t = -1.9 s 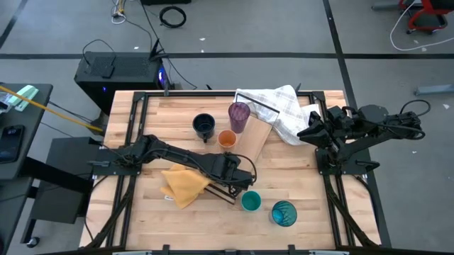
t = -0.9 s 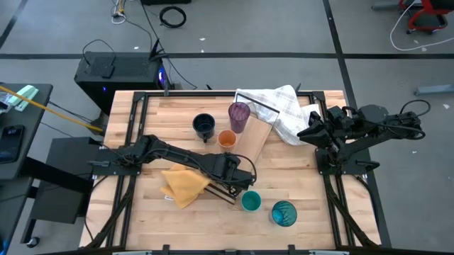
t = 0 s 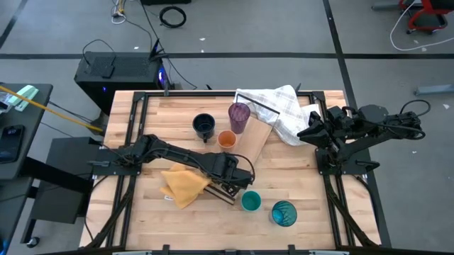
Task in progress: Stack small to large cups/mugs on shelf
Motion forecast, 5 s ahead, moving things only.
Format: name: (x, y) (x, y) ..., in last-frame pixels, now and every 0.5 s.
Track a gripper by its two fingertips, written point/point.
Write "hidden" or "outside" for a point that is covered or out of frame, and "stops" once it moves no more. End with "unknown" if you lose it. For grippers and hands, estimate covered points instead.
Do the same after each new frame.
robot's left gripper: (216, 174)/(225, 182) (212, 171)/(219, 178) (214, 172)/(222, 180) (214, 170)/(223, 179) (233, 162)/(241, 172) (237, 126)/(241, 139) (217, 114)/(219, 129) (191, 115)/(191, 130) (174, 105)/(175, 120) (174, 87)/(178, 98) (190, 93)/(195, 100)
robot's right gripper: (299, 139)/(297, 136) (299, 139)/(297, 136) (299, 140)/(297, 136) (299, 140)/(297, 137) (299, 140)/(297, 137) (290, 156)/(287, 153) (281, 180)/(277, 176) (245, 201)/(243, 196) (219, 170)/(218, 166) (248, 132)/(244, 126) (280, 135)/(276, 129)

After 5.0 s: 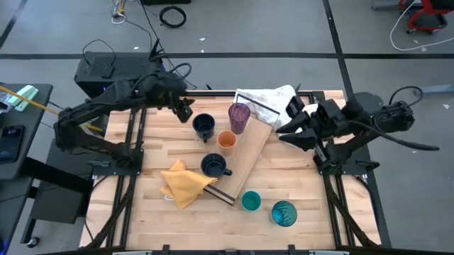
dark blue mug: (204, 127) (204, 127) (204, 127) (204, 127) (203, 128) (204, 126) (206, 117) (210, 113) (215, 112) (220, 110) (238, 116)
robot's left gripper: (190, 93)/(195, 100) (198, 105)/(202, 111) (196, 112)/(201, 119) (197, 110)/(201, 115) (198, 116)/(202, 121) (199, 120)/(200, 120) (200, 112)/(200, 113) (198, 88)/(198, 88) (201, 90)/(202, 91) (212, 98)/(212, 99) (229, 103)/(229, 104)
robot's right gripper: (280, 135)/(276, 129) (275, 143)/(272, 138) (274, 142)/(271, 137) (273, 141)/(271, 135) (273, 141)/(271, 135) (273, 141)/(271, 135) (271, 144)/(269, 138) (271, 144)/(269, 139) (278, 140)/(276, 134) (283, 133)/(281, 128) (283, 134)/(281, 129)

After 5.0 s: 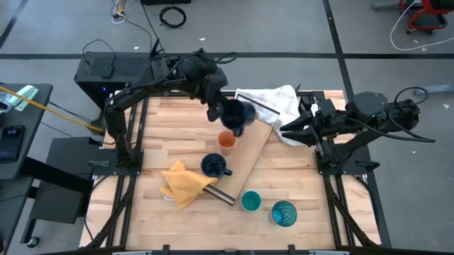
dark blue mug: (238, 116) (244, 149) (244, 161) (244, 165) (244, 167) (243, 166) (240, 169) (237, 172) (233, 176) stops
robot's left gripper: (229, 103)/(229, 104) (239, 134)/(239, 135) (242, 148)/(242, 149) (242, 153)/(242, 154) (243, 156)/(243, 157) (241, 153)/(241, 154) (239, 155)/(239, 156) (234, 162)/(234, 163) (234, 164)/(234, 165) stops

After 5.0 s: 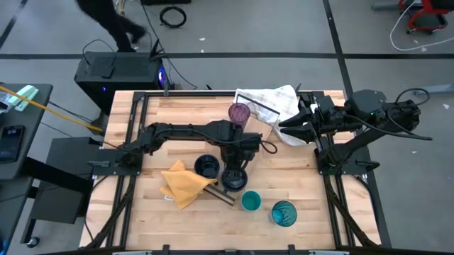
robot's left gripper: (235, 167)/(235, 168) (233, 171)/(233, 172) (231, 169)/(231, 170) (231, 167)/(231, 168) (232, 166)/(232, 170) (232, 165)/(232, 172) (234, 158)/(234, 166) (264, 135)/(260, 148) (257, 147)/(248, 160) (244, 138)/(241, 145) (199, 137)/(198, 142)

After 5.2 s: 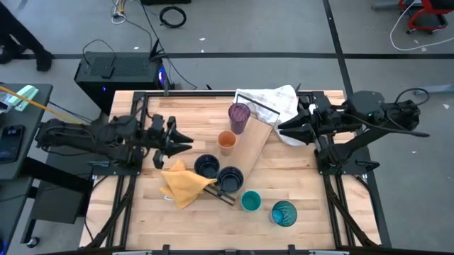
robot's left gripper: (193, 140)/(192, 146) (184, 142)/(183, 147) (170, 140)/(168, 144) stops
robot's right gripper: (280, 132)/(279, 127) (267, 137)/(266, 133) (260, 138)/(259, 134) (251, 175)/(251, 171) (253, 200)/(254, 195) (251, 202)/(252, 192) (252, 197)/(253, 187) (253, 194)/(254, 184) (253, 199)/(254, 189) (249, 202)/(250, 194) (251, 200)/(251, 199)

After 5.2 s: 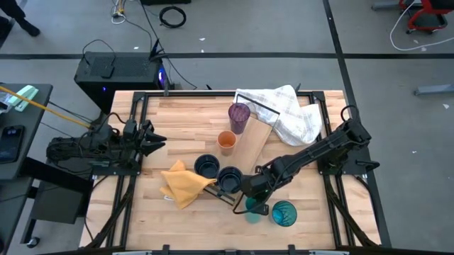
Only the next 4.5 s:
small teal plastic cup: (254, 209) (256, 200) (261, 178) (255, 159) (250, 154) (248, 152) (251, 149) (249, 150) stops
robot's right gripper: (254, 199)/(254, 198) (256, 190)/(256, 190) (266, 170)/(266, 170) (261, 148)/(261, 148) (255, 145)/(255, 145) (253, 144)/(253, 144) (257, 136)/(257, 136) (251, 141)/(251, 141) (251, 140)/(251, 140) (248, 142)/(248, 142)

